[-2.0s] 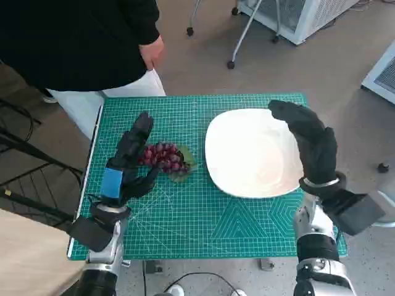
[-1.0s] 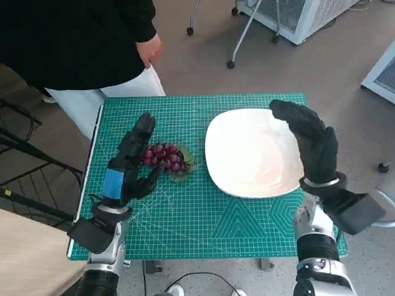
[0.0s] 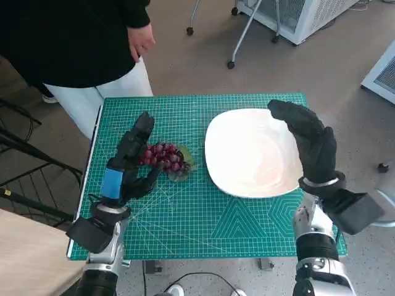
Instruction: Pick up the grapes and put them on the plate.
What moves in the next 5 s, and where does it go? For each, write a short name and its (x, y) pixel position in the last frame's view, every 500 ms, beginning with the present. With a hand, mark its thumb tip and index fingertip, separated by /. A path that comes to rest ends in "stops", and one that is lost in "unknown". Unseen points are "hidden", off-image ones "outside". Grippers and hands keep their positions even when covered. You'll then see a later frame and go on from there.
left robot hand: (159, 166)/(152, 118) (162, 165)/(156, 117) (165, 164)/(160, 116) (170, 163)/(167, 121) (173, 161)/(173, 126) (174, 160)/(174, 130) (175, 161)/(174, 132) (175, 161)/(174, 132) (175, 162)/(174, 133) (174, 159)/(174, 132) (173, 156)/(175, 134)

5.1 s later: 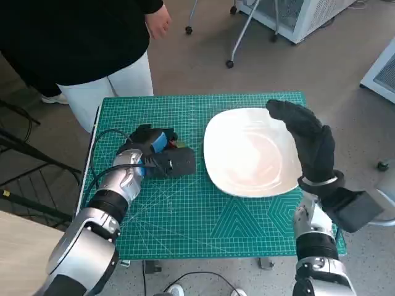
bunch of red grapes: (165, 156) (164, 155) (164, 155) (164, 155) (164, 151) (166, 144) (172, 141) (188, 138) (218, 136) (244, 138) (253, 142)
left robot hand: (173, 155)/(176, 136) (172, 154)/(174, 139) (172, 154)/(173, 139) (172, 153)/(174, 139) (173, 148)/(175, 133) (176, 142)/(177, 125) (182, 139)/(184, 122) (198, 137)/(200, 118) (230, 136)/(232, 117) (256, 139)/(258, 121) (266, 143)/(268, 125)
right robot hand: (327, 127)/(268, 104) (327, 127)/(268, 104) (327, 127)/(268, 104) (327, 127)/(269, 104) (328, 127)/(270, 104) (330, 126)/(270, 103) (331, 125)/(271, 102) (334, 127)/(273, 102) (345, 133)/(281, 104) (359, 141)/(293, 106) (365, 146)/(299, 108)

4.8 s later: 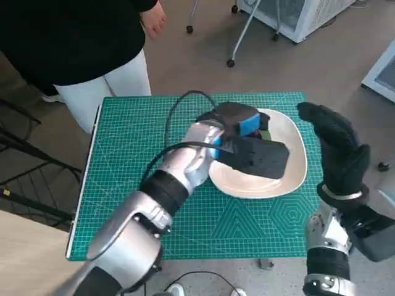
bunch of red grapes: (252, 141) (254, 144) (255, 148) (258, 151) (256, 159) (258, 165) stops
left robot hand: (265, 142)/(267, 124) (267, 145)/(270, 127) (269, 149)/(272, 130) (272, 154)/(280, 131) (270, 162)/(277, 130) (264, 153)/(275, 122) (246, 140)/(261, 106) (227, 126)/(232, 86) (185, 129)/(177, 81) (170, 144)/(154, 91) (164, 148)/(145, 96)
right robot hand: (366, 146)/(299, 107) (365, 146)/(299, 108) (363, 147)/(300, 108) (362, 147)/(299, 109) (361, 146)/(298, 109) (359, 142)/(296, 107) (355, 139)/(292, 105) (352, 136)/(288, 104) (339, 132)/(278, 102) (335, 129)/(276, 102) (331, 130)/(272, 104)

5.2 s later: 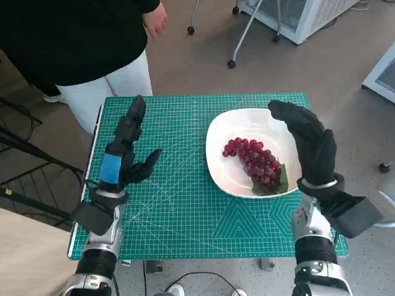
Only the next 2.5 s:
left robot hand: (161, 150)/(142, 99) (162, 154)/(145, 103) (161, 155)/(144, 104) (161, 156)/(143, 105) (161, 158)/(144, 107) (160, 159)/(143, 108)
right robot hand: (329, 131)/(270, 105) (330, 129)/(270, 104) (329, 129)/(269, 104) (327, 128)/(269, 103) (320, 128)/(262, 105) (318, 127)/(261, 105)

